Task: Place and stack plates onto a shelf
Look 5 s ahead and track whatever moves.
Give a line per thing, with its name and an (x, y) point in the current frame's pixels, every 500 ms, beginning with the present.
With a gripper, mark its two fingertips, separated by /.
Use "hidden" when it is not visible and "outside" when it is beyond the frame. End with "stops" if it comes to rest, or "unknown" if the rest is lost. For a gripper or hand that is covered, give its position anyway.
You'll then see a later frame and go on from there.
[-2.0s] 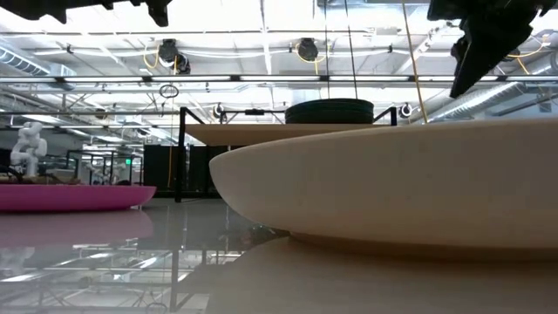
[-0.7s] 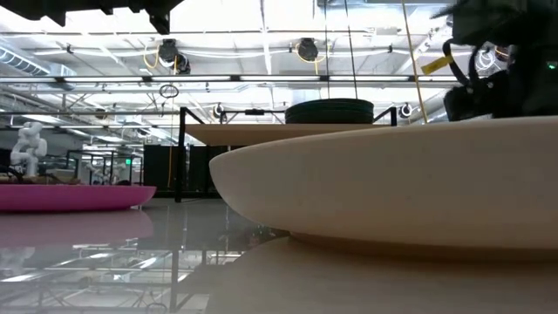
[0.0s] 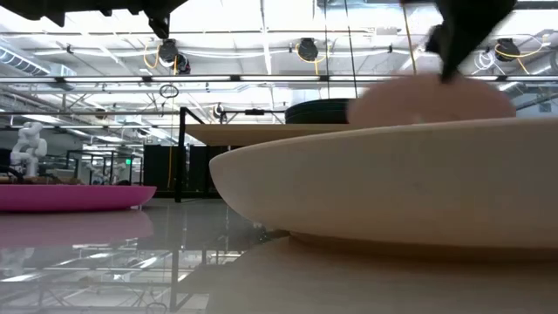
peach plate: (432, 110) (334, 49) (298, 37) (276, 46) (254, 76) (242, 103) (243, 114) stops
robot's left gripper: outside outside (169, 1)/outside (174, 19)/(173, 12) (178, 27)/(179, 22) (188, 37)/(189, 32) (189, 38)/(189, 33) (185, 55)/(186, 49) (168, 98)/(168, 93) (141, 138)/(138, 134) (111, 186)/(108, 189)
robot's right gripper: (445, 80)/(445, 80) outside (303, 16)/(303, 16) (276, 20)/(276, 20) (252, 60)/(252, 60) (248, 108)/(248, 108) (249, 111)/(250, 109) (254, 66)/(256, 64) (299, 18)/(300, 19) (337, 2)/(338, 4) outside

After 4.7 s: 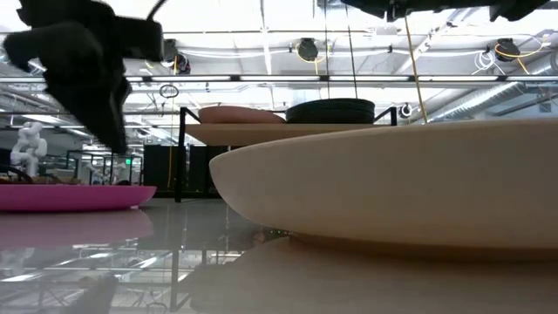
magenta plate: (68, 198) (65, 198) (70, 195) (98, 178) (171, 90) (220, 74) (238, 100) (241, 101) (242, 111) stops
robot's left gripper: (127, 153)/(122, 153) (108, 188)/(107, 192) (90, 207)/(89, 212) (90, 191)/(90, 191) (163, 44)/(162, 44) (211, 85)/(211, 86) (230, 96)/(229, 96) (234, 90)/(230, 92) (220, 48)/(218, 51) (196, 8)/(197, 1) (190, 26)/(190, 14)
robot's right gripper: outside outside outside outside outside outside outside outside outside (349, 20)/(348, 27) (357, 59)/(355, 65)

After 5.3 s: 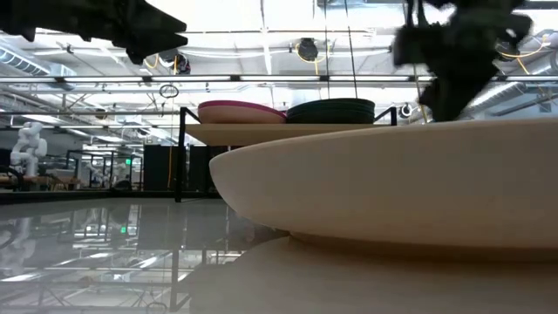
purple plate: hidden hidden hidden hidden hidden hidden hidden (327, 2) (254, 42) (249, 90) (242, 106)
robot's left gripper: (188, 39)/(186, 27) (186, 37)/(182, 23) (185, 35)/(180, 20) (189, 48)/(184, 34) (197, 62)/(194, 49) (200, 62)/(197, 50) (200, 62)/(197, 50) (196, 41)/(193, 28) (193, 43)/(190, 30) (193, 43)/(189, 30) (191, 50)/(187, 37)
robot's right gripper: (438, 127)/(432, 133) (506, 176)/(497, 179) (545, 172)/(528, 177) outside outside outside (533, 68)/(533, 68) outside (292, 53)/(292, 53) (287, 88)/(288, 89) (279, 72)/(287, 79)

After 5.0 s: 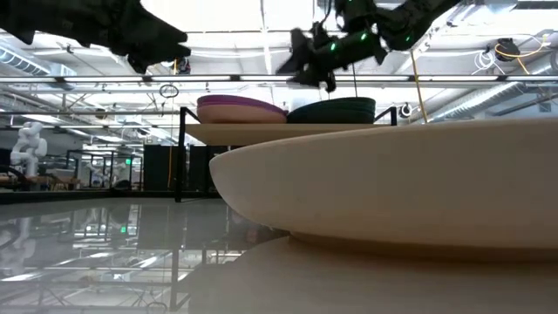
beige plate: (417, 188) (417, 188) (417, 188) (417, 192) (360, 68) (255, 12) (251, 40) (247, 68) (243, 92) (241, 99) (241, 100)
robot's left gripper: (191, 50)/(187, 37) (189, 50)/(166, 41) (237, 91)/(184, 121) (264, 192)/(213, 232) (245, 134)/(244, 135) (226, 32)/(225, 33) (222, 83)/(221, 84) (221, 95)/(218, 99) (224, 59)/(219, 66) outside outside
robot's right gripper: (279, 72)/(287, 79) outside outside outside outside outside outside outside outside outside/(348, 8) outside/(388, 5)

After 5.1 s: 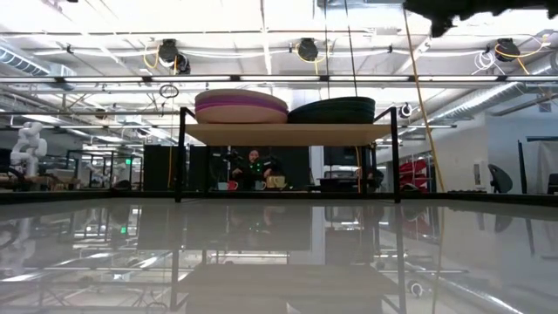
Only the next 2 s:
robot's left gripper: outside outside (133, 43)/(128, 39) (131, 51)/(131, 51) (131, 51)/(131, 51)
robot's right gripper: outside/(400, 2) (427, 23)/(427, 23) (424, 51)/(424, 51) (423, 70)/(423, 70) (424, 70)/(424, 70)

